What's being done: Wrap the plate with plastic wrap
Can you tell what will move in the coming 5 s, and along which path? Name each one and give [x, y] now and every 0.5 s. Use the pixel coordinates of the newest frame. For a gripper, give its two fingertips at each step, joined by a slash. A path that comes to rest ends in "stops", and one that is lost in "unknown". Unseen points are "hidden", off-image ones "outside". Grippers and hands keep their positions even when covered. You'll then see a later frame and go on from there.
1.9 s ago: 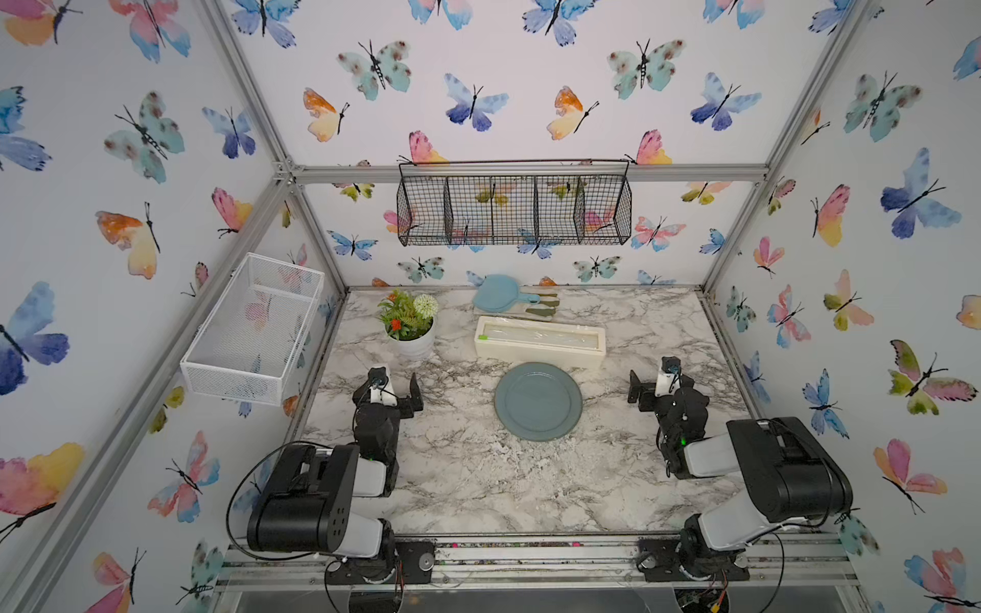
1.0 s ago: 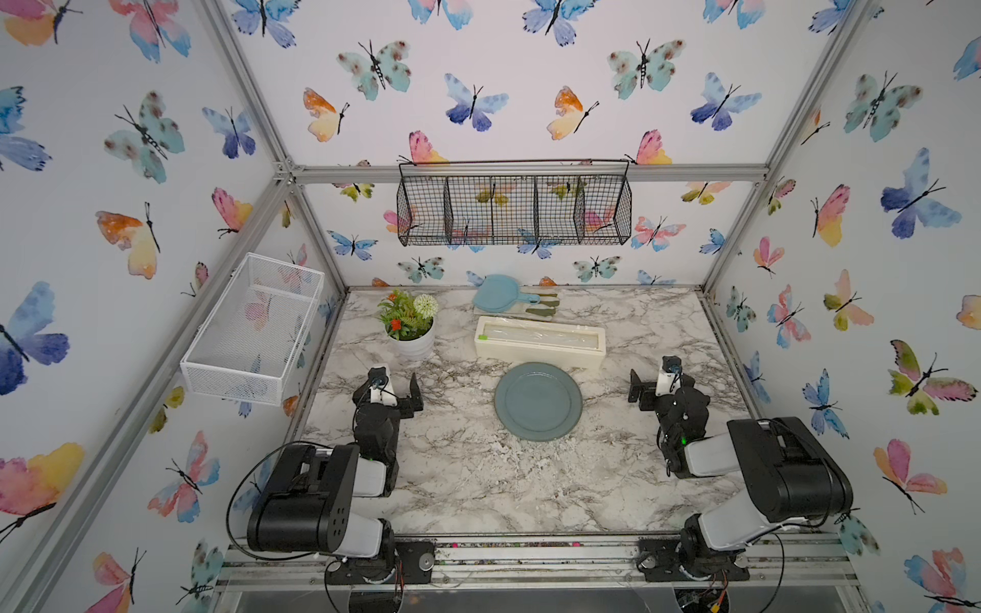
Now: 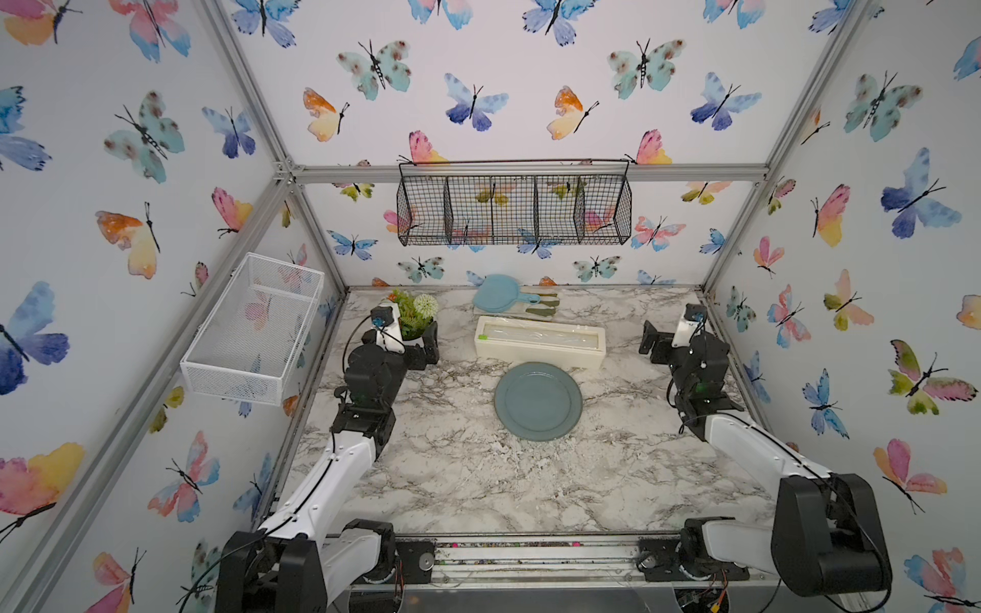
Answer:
left gripper: [411, 322]/[434, 319] [438, 317]/[461, 319] [497, 308]/[515, 308] [492, 313]/[506, 313] [497, 322]/[509, 319] [499, 323]/[507, 321] [501, 322]/[506, 322] [499, 331]/[504, 331] [499, 339]/[504, 339] stops
right gripper: [645, 320]/[670, 323] [627, 322]/[647, 317] [589, 323]/[605, 319] [569, 331]/[584, 329] [575, 336]/[587, 337] [578, 343]/[585, 344] [582, 344]/[587, 344] [580, 333]/[588, 340] [570, 325]/[579, 339] [566, 342]/[576, 356] [574, 340]/[581, 348]

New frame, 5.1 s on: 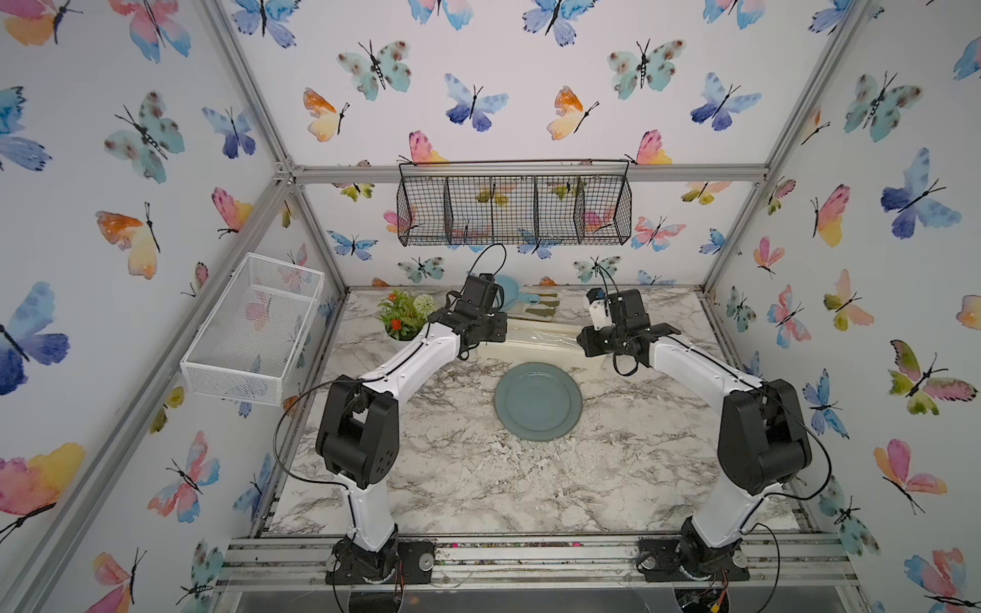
left gripper: [500, 340]/[504, 340] [500, 340]/[504, 340] [499, 325]/[503, 325] [504, 330]/[510, 327] [515, 348]/[523, 342] [525, 366]/[535, 356] [528, 368]/[539, 357] [532, 364]/[538, 357] [528, 345]/[531, 343] [519, 318]/[522, 316] [515, 300]/[518, 299]
right gripper: [576, 339]/[583, 345] [583, 336]/[586, 339] [588, 322]/[591, 326] [591, 322]/[594, 325] [593, 329]/[596, 333] [594, 337]/[597, 340] [594, 339]/[597, 342] [593, 339]/[596, 342] [595, 331]/[598, 334] [599, 319]/[602, 322] [602, 310]/[605, 313]

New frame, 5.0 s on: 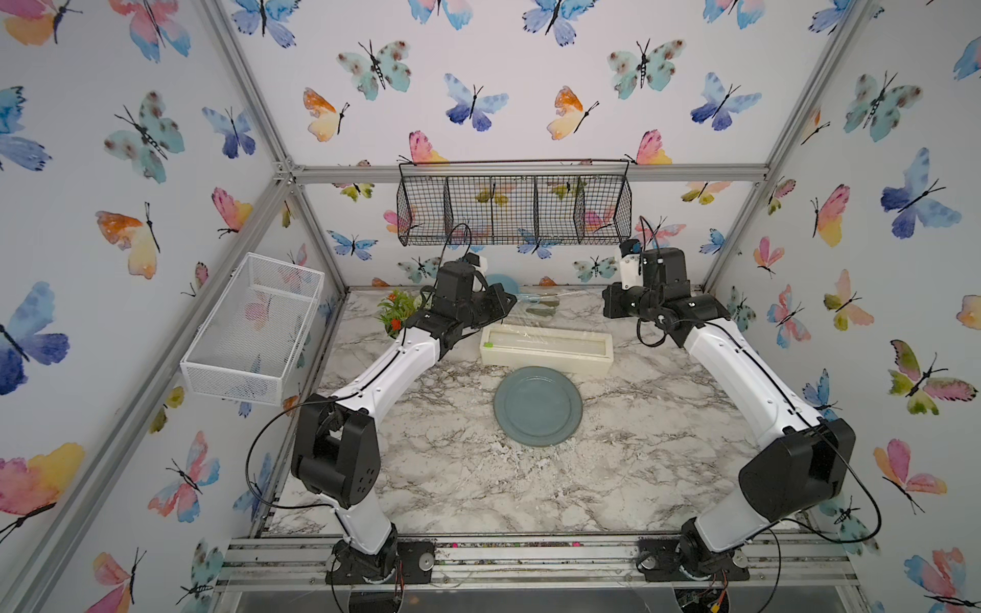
clear plastic wrap: [552, 322] [552, 325] [553, 329] [551, 349] [550, 379] [549, 387] [547, 395] [547, 389] [547, 383] [547, 377] [545, 393]
left gripper: [515, 300]/[518, 299] [509, 313]/[512, 311] [508, 322]/[511, 319] [507, 365]/[510, 362] [509, 426]/[512, 423] [504, 438]/[507, 435] [498, 451]/[501, 447] [497, 439]/[500, 436] [495, 427]/[498, 424] [494, 415]/[497, 412] [490, 446]/[493, 443]
right gripper: [602, 310]/[605, 313] [603, 306]/[606, 309] [605, 309]/[608, 312] [605, 345]/[607, 348] [604, 394]/[607, 397] [602, 409]/[604, 412] [599, 425]/[601, 428] [601, 412]/[603, 415] [603, 399]/[606, 402] [605, 386]/[609, 389] [601, 421]/[604, 425]

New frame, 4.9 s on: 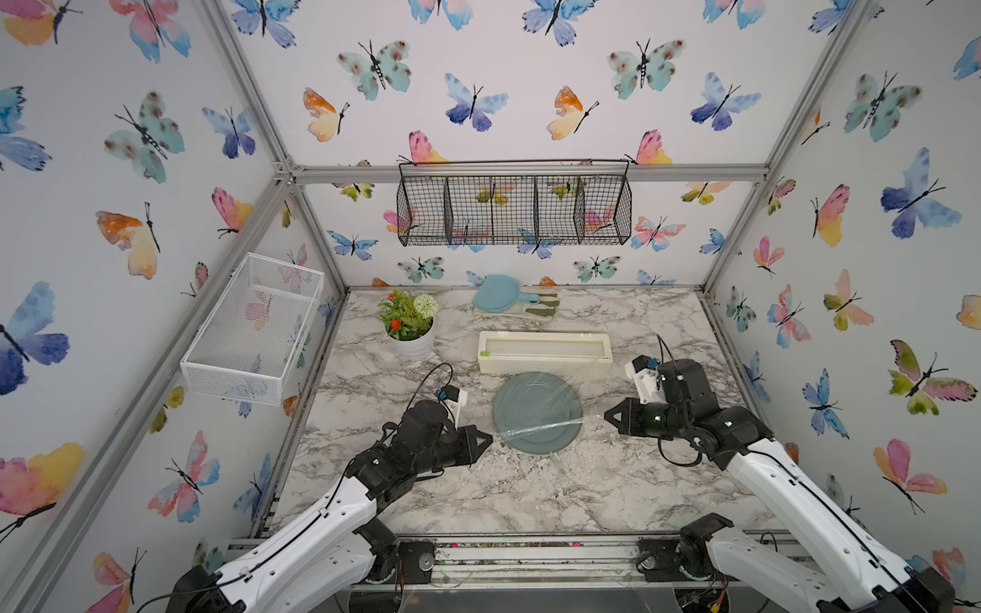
clear plastic wrap: [546, 389] [542, 407] [540, 408] [538, 408] [536, 406] [533, 405] [533, 405] [533, 405] [532, 402] [540, 404] [549, 406]
left gripper: [491, 440]/[494, 437] [488, 469]/[491, 466] [485, 464]/[488, 461] [487, 450]/[490, 447] [483, 444]/[487, 438] [480, 440]/[486, 430] [487, 439]/[495, 428] [494, 433]/[500, 425] [500, 430]/[504, 426] [504, 419]/[510, 412] [505, 412]/[515, 401]
right gripper: [602, 414]/[605, 417] [596, 452]/[599, 455] [591, 450]/[594, 453] [583, 435]/[586, 438] [590, 430]/[595, 437] [595, 427]/[602, 438] [576, 422]/[587, 434] [563, 421]/[573, 430] [561, 417]/[565, 420] [573, 418]/[576, 421] [584, 420]/[587, 423]

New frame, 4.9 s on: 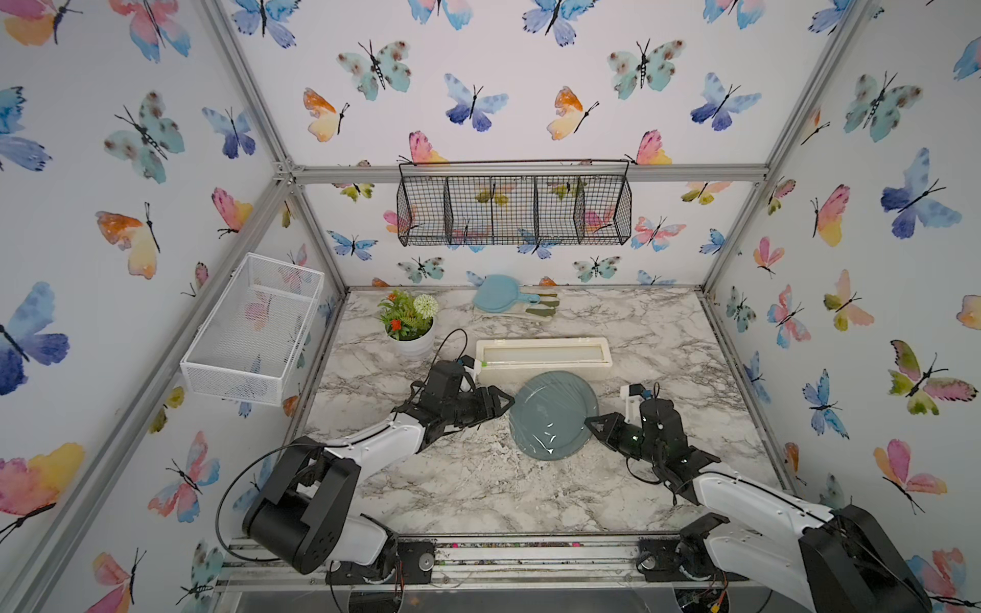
left gripper: [506, 409]/[515, 398] [503, 422]/[514, 411] [501, 435]/[513, 424] [507, 440]/[516, 432] [513, 443]/[518, 440] [513, 447]/[517, 444] [501, 460]/[512, 449] [501, 435]/[513, 423] [510, 440]/[521, 431] [520, 433]/[527, 429] [523, 422]/[527, 419]

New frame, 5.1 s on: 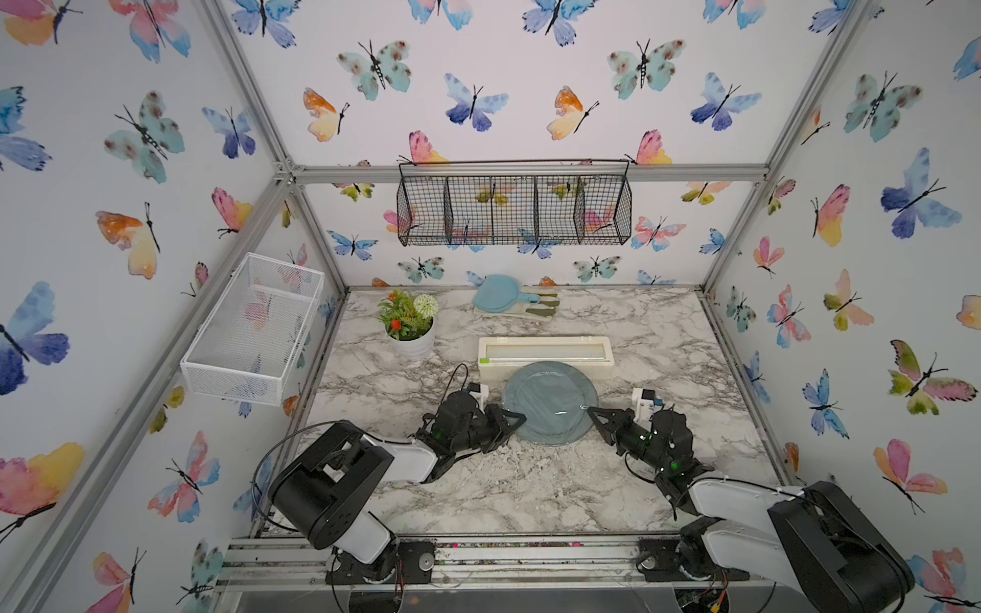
blue-green round plate: [550, 402] [547, 416] [547, 426] [547, 428] [547, 426] [547, 426] [547, 426] [547, 426] [547, 426] [545, 414] [544, 409]
clear plastic wrap: [549, 397] [547, 408] [547, 415] [547, 417] [547, 417] [547, 417] [547, 417] [547, 417] [547, 417] [545, 405] [544, 399]
left gripper: [523, 420]/[527, 417] [520, 438]/[524, 435] [520, 446]/[524, 443] [520, 454]/[530, 444] [507, 454]/[517, 443] [492, 403]/[501, 393] [487, 381]/[498, 372] [487, 375]/[499, 367] [490, 373]/[503, 364] [491, 363]/[506, 352] [484, 352]/[497, 341]
right gripper: [586, 408]/[589, 411] [583, 418]/[586, 421] [583, 432]/[586, 435] [583, 433]/[586, 436] [592, 424]/[600, 438] [605, 371]/[617, 387] [601, 350]/[615, 365] [598, 347]/[612, 363] [593, 365]/[608, 379] [589, 356]/[605, 371] [599, 347]/[610, 361]

